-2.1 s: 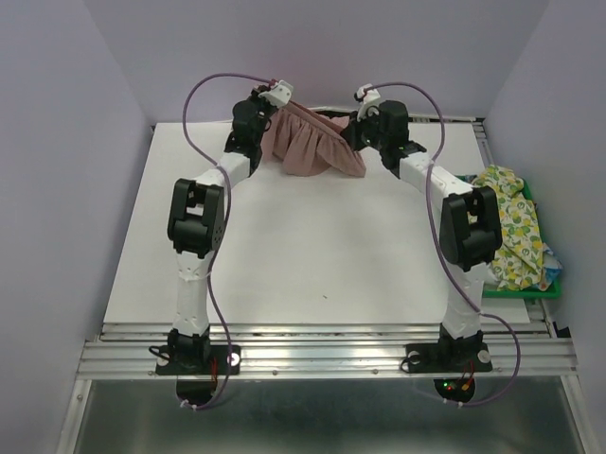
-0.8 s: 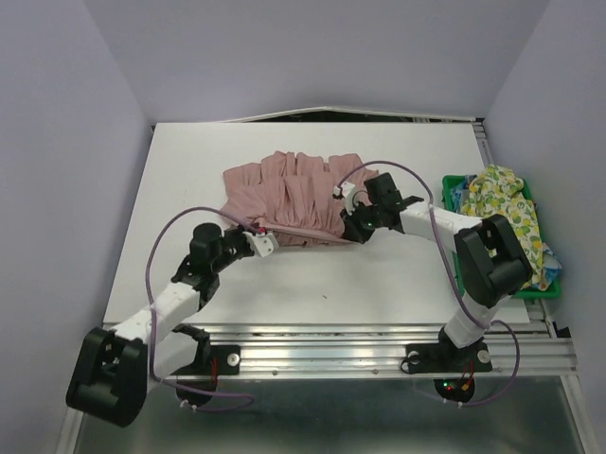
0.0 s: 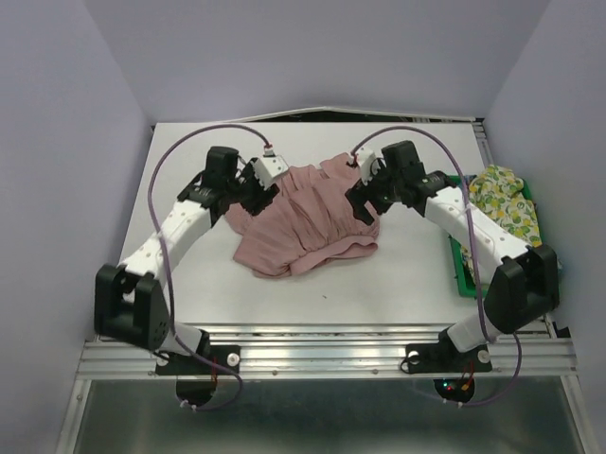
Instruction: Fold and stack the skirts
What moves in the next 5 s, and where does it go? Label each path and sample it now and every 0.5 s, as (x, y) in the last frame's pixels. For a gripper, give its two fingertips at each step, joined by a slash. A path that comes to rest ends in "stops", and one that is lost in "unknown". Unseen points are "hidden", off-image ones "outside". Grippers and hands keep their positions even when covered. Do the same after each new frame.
pink skirt: (305, 219) (305, 220) (302, 220) (302, 220) (302, 220) (305, 218) (308, 217) (312, 215) (317, 212) (322, 208) (323, 206)
robot's left gripper: (264, 187)/(273, 201) (259, 211)/(263, 216) (268, 248)/(271, 258) (256, 212)/(264, 231) (247, 231)/(256, 249) (246, 231)/(256, 249) (246, 229)/(256, 247) (245, 229)/(256, 247) (248, 229)/(257, 245) (263, 242)/(268, 263) (276, 240)/(279, 263)
robot's right gripper: (354, 214)/(371, 194) (343, 225)/(356, 217) (326, 195)/(340, 183) (345, 189)/(357, 168) (336, 213)/(347, 202) (359, 185)/(373, 184) (353, 191)/(365, 192) (363, 190)/(363, 190) (374, 208)/(374, 208) (357, 187)/(374, 186) (382, 194)/(402, 177)

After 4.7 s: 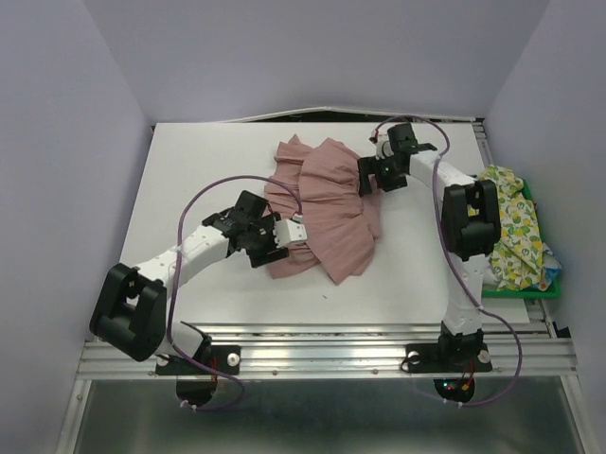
pink skirt: (324, 207) (322, 205) (320, 202) (319, 202) (320, 208) (319, 211) (317, 214) (301, 234) (290, 235) stops
robot's left gripper: (267, 238)/(271, 260) (278, 243)/(282, 266) (281, 248)/(285, 269) (280, 251)/(280, 251) (274, 243)/(274, 243) (274, 250)/(274, 250) (270, 241)/(270, 241) (260, 224)/(260, 224) (251, 197)/(251, 197) (252, 187)/(257, 190) (235, 152)/(258, 172)
robot's right gripper: (360, 195)/(384, 191) (384, 220)/(396, 199) (368, 256)/(369, 232) (367, 233)/(368, 229) (367, 242)/(370, 212) (365, 258)/(364, 229) (362, 243)/(362, 243) (357, 246)/(357, 246) (337, 224)/(337, 224) (340, 217)/(340, 215) (346, 234)/(348, 233)

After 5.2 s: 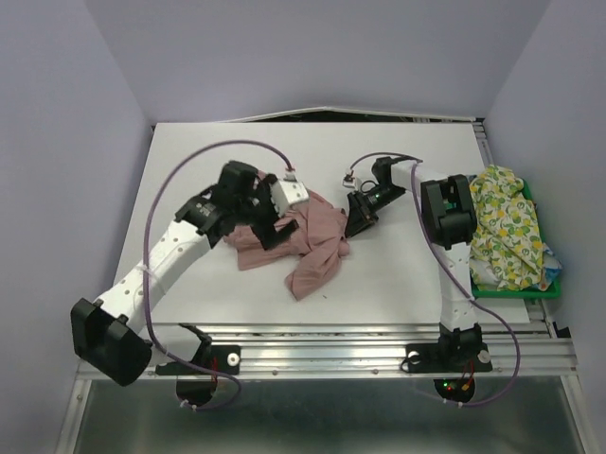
pink skirt: (290, 231) (286, 228) (279, 224) (272, 219) (266, 214) (266, 213) (266, 213) (267, 211) stops
robot's left gripper: (275, 209)/(288, 238) (288, 271)/(293, 294) (278, 272)/(278, 272) (249, 211)/(249, 211) (229, 182)/(242, 197) (221, 210)/(233, 217) (227, 227)/(238, 233) (225, 226)/(237, 232) (225, 226)/(237, 233) (220, 219)/(232, 227) (259, 218)/(270, 240)
robot's right gripper: (346, 238)/(349, 238) (346, 242)/(349, 243) (351, 240)/(354, 241) (348, 240)/(355, 239) (341, 218)/(350, 213) (277, 215)/(280, 202) (272, 213)/(276, 201) (264, 235)/(267, 224) (269, 222)/(269, 222) (297, 180)/(297, 180) (304, 211)/(304, 211)

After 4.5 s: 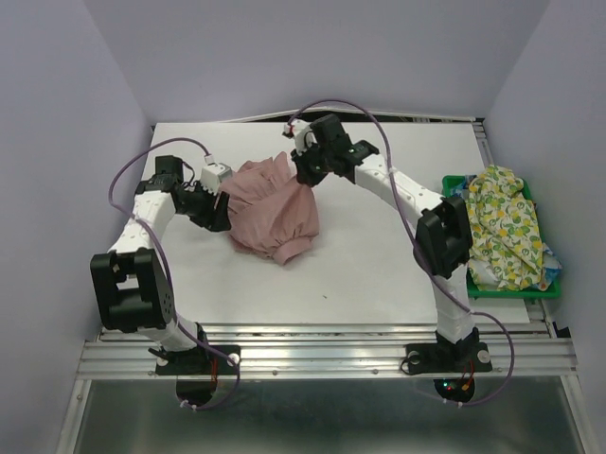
pink skirt: (270, 208) (266, 208) (261, 207) (259, 207) (263, 210) (285, 225) (291, 241) (298, 245) (304, 249) (300, 248) (299, 245)
robot's left gripper: (220, 219)/(232, 227) (259, 218)/(270, 240) (279, 238)/(282, 268) (283, 233)/(284, 259) (284, 251)/(284, 251) (306, 273)/(306, 273) (302, 247)/(302, 247) (297, 246)/(297, 246) (299, 259)/(299, 259) (289, 227)/(289, 227) (285, 220)/(285, 220)
robot's right gripper: (297, 180)/(297, 180) (304, 211)/(304, 211) (301, 210)/(301, 210) (301, 210)/(301, 210) (302, 207)/(319, 202) (285, 183)/(295, 176) (290, 258)/(293, 257) (290, 249)/(296, 244) (282, 192)/(292, 184) (289, 227)/(292, 226) (290, 231)/(295, 230)

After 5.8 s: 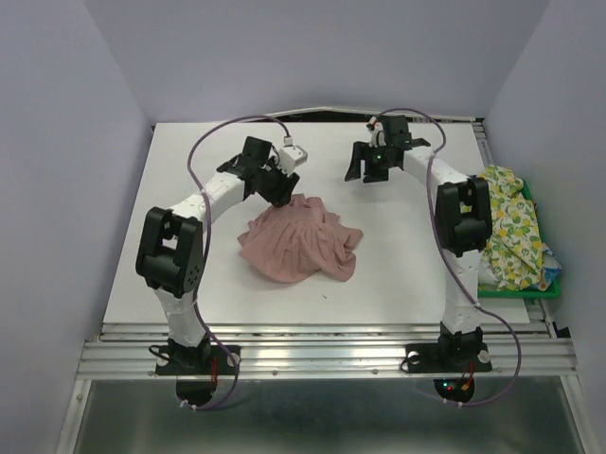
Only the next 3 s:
pink skirt: (299, 240) (298, 241) (303, 247) (279, 198) (268, 166) (261, 159) (259, 157)
robot's left gripper: (279, 190)/(290, 200) (291, 188)/(319, 204) (279, 239)/(305, 247) (243, 180)/(267, 188) (241, 153)/(263, 163) (235, 110)/(261, 123) (222, 128)/(252, 145)
robot's right gripper: (344, 179)/(362, 181) (362, 164)/(388, 165) (372, 175)/(399, 175) (374, 177)/(401, 176) (373, 180)/(400, 178) (376, 176)/(403, 173) (395, 189)/(425, 181)

